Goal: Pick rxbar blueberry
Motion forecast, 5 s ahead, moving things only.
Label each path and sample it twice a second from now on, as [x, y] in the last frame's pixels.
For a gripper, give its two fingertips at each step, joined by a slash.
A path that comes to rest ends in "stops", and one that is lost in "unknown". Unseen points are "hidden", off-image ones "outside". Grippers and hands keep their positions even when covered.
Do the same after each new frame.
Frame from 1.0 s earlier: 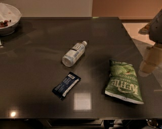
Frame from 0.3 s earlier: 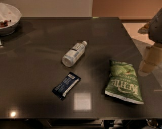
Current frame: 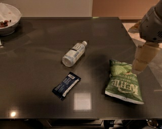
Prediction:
dark blue RXBAR blueberry bar: [67, 86] [67, 86] [67, 86] [67, 86] [67, 86] [67, 86] [67, 86] [67, 86] [67, 85] [73, 80] [75, 73]
robot gripper: [129, 31]/[135, 73] [106, 34]/[118, 74] [85, 40]/[102, 80] [67, 52]/[91, 89] [59, 61]/[85, 93] [57, 68]/[81, 95] [54, 76]/[78, 96] [59, 80]/[74, 93] [62, 82]/[71, 90] [67, 76]/[76, 85] [69, 68]/[78, 77]

